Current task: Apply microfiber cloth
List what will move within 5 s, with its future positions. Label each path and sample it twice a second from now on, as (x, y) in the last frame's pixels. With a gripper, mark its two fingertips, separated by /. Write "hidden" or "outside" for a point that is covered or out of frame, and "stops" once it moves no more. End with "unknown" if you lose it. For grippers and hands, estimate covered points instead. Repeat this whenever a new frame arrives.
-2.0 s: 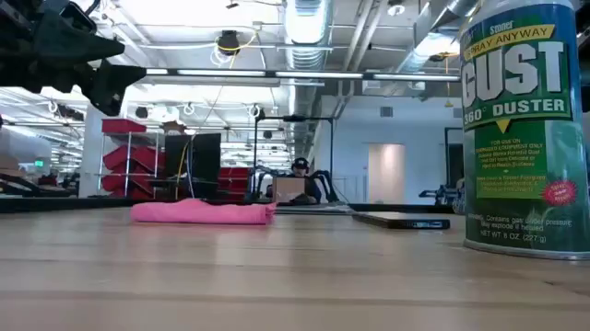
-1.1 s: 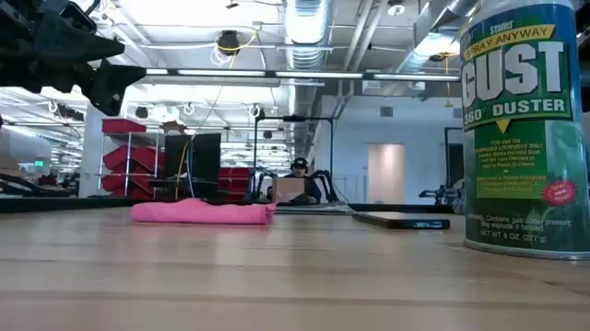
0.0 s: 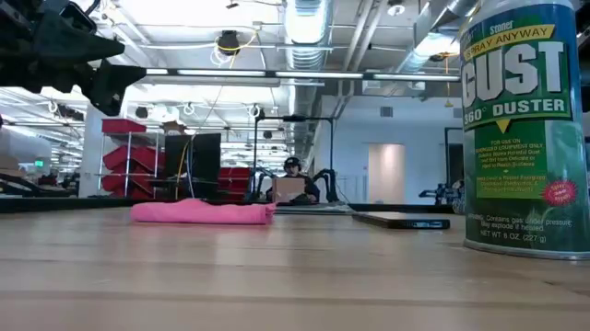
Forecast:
left gripper: (125, 47)/(147, 72) (125, 47)/(147, 72) (125, 46)/(147, 70) (126, 44)/(148, 68) (133, 52)/(150, 73) (161, 77)/(162, 80) (183, 79)/(181, 81) (218, 118)/(216, 117) (230, 157)/(227, 156) (229, 171)/(221, 174) (235, 181)/(228, 182)

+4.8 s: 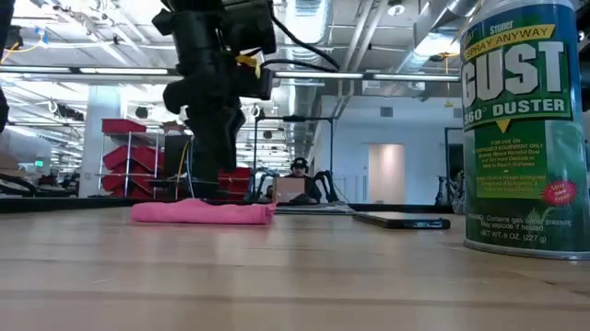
pink microfiber cloth: (203, 211) (217, 212) (232, 212) (228, 218) (200, 225) (201, 228) (216, 228) stops
left gripper: (231, 172)/(224, 176) (239, 192)/(234, 192) (247, 213)/(245, 207) (251, 220)/(251, 211) (236, 227)/(241, 217) (239, 227)/(246, 219) (264, 207)/(267, 200) (310, 161)/(314, 157) (339, 164)/(342, 160) (360, 182)/(363, 178) (374, 198)/(374, 195)

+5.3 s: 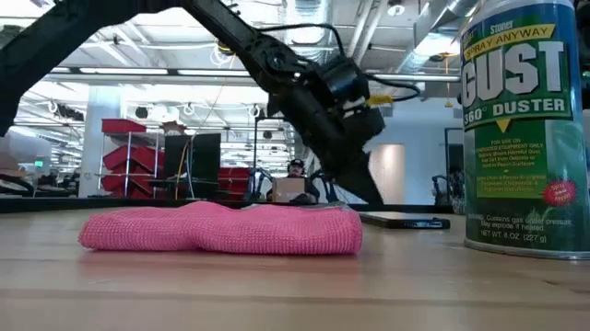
black smartphone: (401, 220) (393, 220) (385, 220) (376, 219) (366, 219) stops
left gripper: (382, 208)/(379, 205) (369, 211)/(367, 209) (357, 212)/(353, 209) (347, 200)/(337, 197) (337, 187)/(320, 185) (328, 190)/(310, 188) (321, 196)/(301, 194) (319, 196)/(302, 194) (281, 146)/(268, 148) (273, 147)/(264, 153) (276, 164)/(270, 173)
right gripper: outside outside outside outside outside outside (429, 169)/(427, 165) (429, 174)/(427, 170) (429, 159)/(426, 156) (417, 166)/(414, 162) (402, 179)/(399, 175)

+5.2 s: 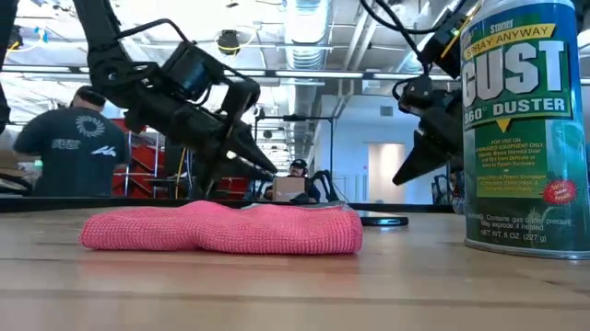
black smartphone: (364, 219) (364, 219) (361, 219) (350, 219) (350, 219) (350, 219) (348, 219) (341, 219) (334, 219) (329, 219) hidden
left gripper: (277, 171)/(273, 181) (272, 187)/(260, 202) (272, 187)/(260, 203) (281, 191)/(268, 205) (312, 196)/(295, 205) (314, 199)/(297, 207) (314, 199)/(296, 207) (309, 202)/(289, 209) (308, 203)/(286, 211) (309, 202)/(287, 211) (312, 200)/(292, 208)
right gripper: (395, 185)/(393, 180) (397, 199)/(394, 194) (395, 217)/(392, 213) (384, 218)/(381, 214) (388, 220)/(384, 215) (387, 220)/(384, 215) (383, 220)/(379, 215) (378, 220)/(374, 215) (370, 221)/(367, 216) (357, 222)/(355, 217) (344, 220)/(342, 215)

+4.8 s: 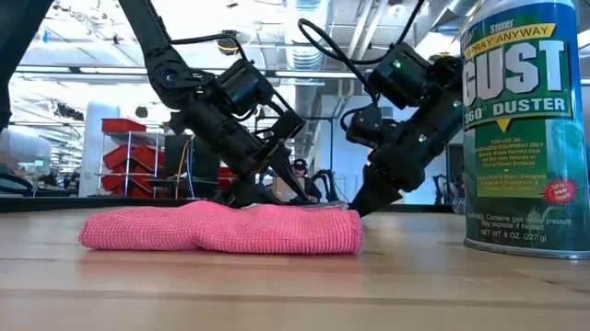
left gripper: (310, 202)/(288, 211) (316, 198)/(300, 205) (308, 193)/(294, 202) (301, 189)/(288, 199) (298, 192)/(286, 201) (303, 207)/(289, 211) (306, 207)/(291, 212) stops
right gripper: (348, 221)/(346, 216) (338, 219)/(336, 214) (340, 219)/(339, 215) (343, 220)/(341, 215) (348, 220)/(346, 216) (358, 222)/(355, 217) (360, 220)/(356, 216) (348, 219)/(345, 215) (338, 219)/(336, 214) (335, 218)/(333, 213) (328, 217)/(326, 213)

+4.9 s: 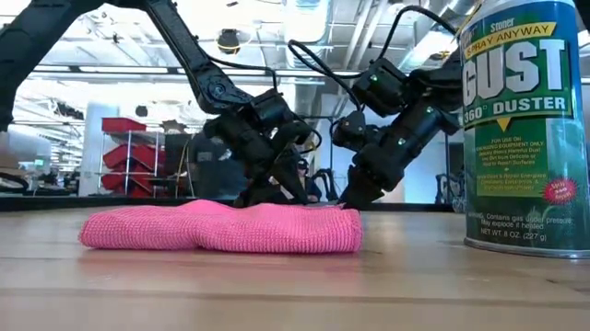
black smartphone: hidden hidden (300, 181) (297, 119) (284, 56) (284, 36) (289, 29) (289, 16) (302, 9) (316, 8) (316, 8)
left gripper: (308, 205)/(293, 211) (309, 206)/(296, 208) (313, 193)/(303, 199) (317, 128)/(310, 129) (304, 61)/(298, 57) (306, 40)/(301, 34) (310, 34)/(305, 28) (312, 19)/(307, 14) (327, 8)/(321, 5) (342, 7)/(336, 3) (342, 7)/(336, 4)
right gripper: (331, 218)/(329, 213) (314, 216)/(312, 212) (320, 214)/(318, 210) (335, 180)/(332, 177) (355, 112)/(353, 108) (350, 66)/(350, 60) (345, 34)/(346, 18) (340, 10)/(343, 0) (334, 3)/(338, 0) (330, 3)/(333, 0) (330, 3)/(331, 0)

